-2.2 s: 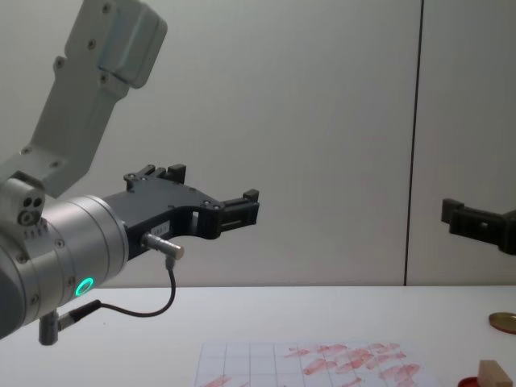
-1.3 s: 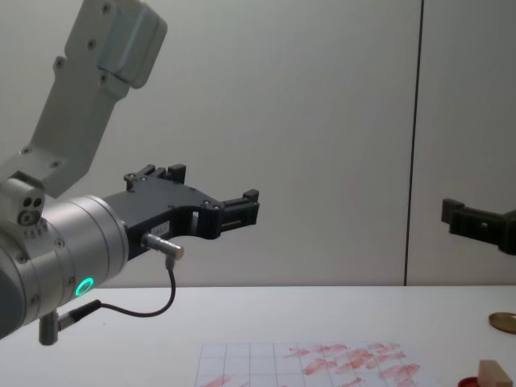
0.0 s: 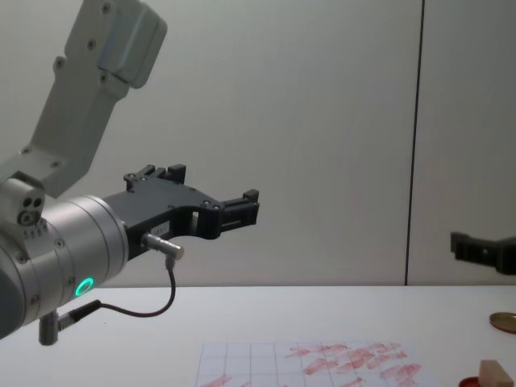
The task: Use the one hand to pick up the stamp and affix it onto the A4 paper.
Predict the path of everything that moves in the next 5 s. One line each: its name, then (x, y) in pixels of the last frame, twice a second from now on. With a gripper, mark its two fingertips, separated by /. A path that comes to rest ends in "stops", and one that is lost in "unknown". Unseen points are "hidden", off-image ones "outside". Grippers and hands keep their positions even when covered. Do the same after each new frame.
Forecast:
wooden stamp: (494, 377) (494, 377) (494, 377) (494, 377) (494, 377) (494, 377) (494, 379) (495, 381) (495, 383) (484, 322) (450, 279)
robot's right gripper: (453, 244)/outside (469, 288)/outside (481, 328)/outside (474, 352)/outside (468, 365)/outside (479, 376)/(507, 375) (484, 379)/(500, 379) outside (487, 385)/(503, 385) (475, 315)/(491, 315) (444, 248)/(460, 248)

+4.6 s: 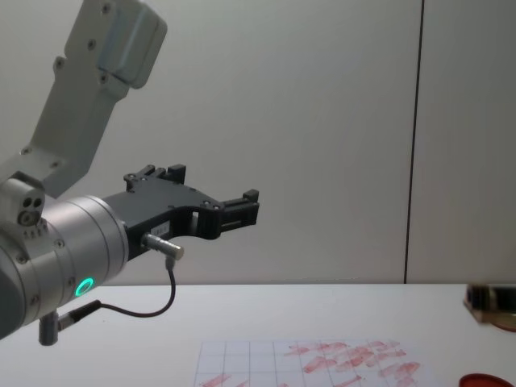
wooden stamp: (481, 304) (442, 272) (397, 312) (403, 375) (404, 382) (406, 385) (407, 385) (397, 333) (408, 279) (454, 287) (492, 321)
robot's right gripper: (471, 292)/(487, 293) (435, 250)/(451, 250) (386, 304)/(401, 302) (393, 372)/(408, 368) outside outside outside (385, 333)/(400, 331) (390, 259)/(405, 258) (451, 278)/(467, 276) (489, 315)/(505, 314)

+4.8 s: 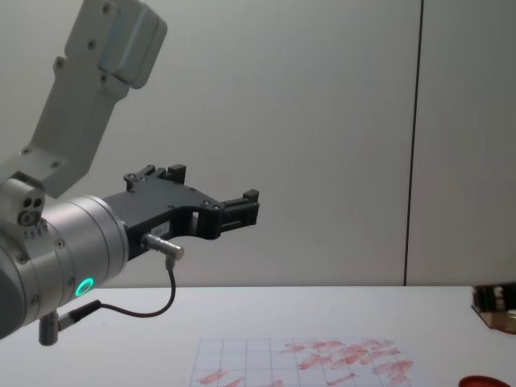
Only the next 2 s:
wooden stamp: (489, 307) (496, 341) (500, 365) (500, 372) (500, 376)
robot's right gripper: (479, 300)/(495, 298) (494, 339)/(509, 338) (487, 364)/(503, 363) (465, 360)/(512, 357) (459, 305)/outside

